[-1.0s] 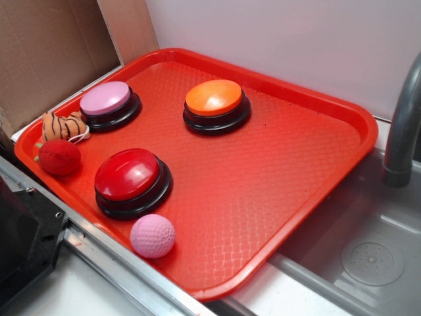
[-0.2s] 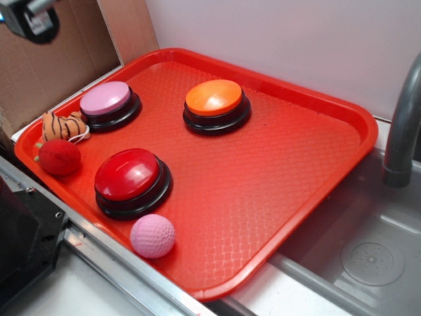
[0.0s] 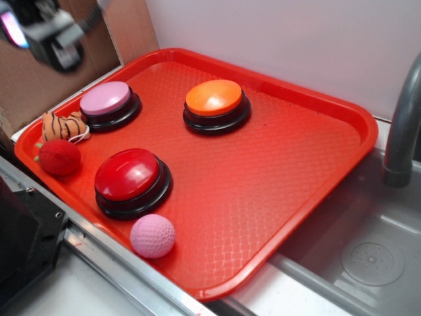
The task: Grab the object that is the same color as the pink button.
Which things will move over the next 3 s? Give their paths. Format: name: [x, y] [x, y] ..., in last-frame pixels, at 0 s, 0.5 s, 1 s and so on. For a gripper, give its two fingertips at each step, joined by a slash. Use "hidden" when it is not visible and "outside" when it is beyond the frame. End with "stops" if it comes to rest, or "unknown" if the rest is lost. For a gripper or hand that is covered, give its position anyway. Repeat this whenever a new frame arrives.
pink dimpled ball: [153, 236] [153, 236] [153, 236] [154, 237] [157, 239] [131, 154] [100, 62]
robot's right gripper: [42, 51]/[79, 71] [90, 136]/[134, 165] [121, 188]/[167, 219] [136, 218]/[182, 252] [141, 229]/[182, 260] [131, 156]/[158, 173] [104, 60]/[128, 68]

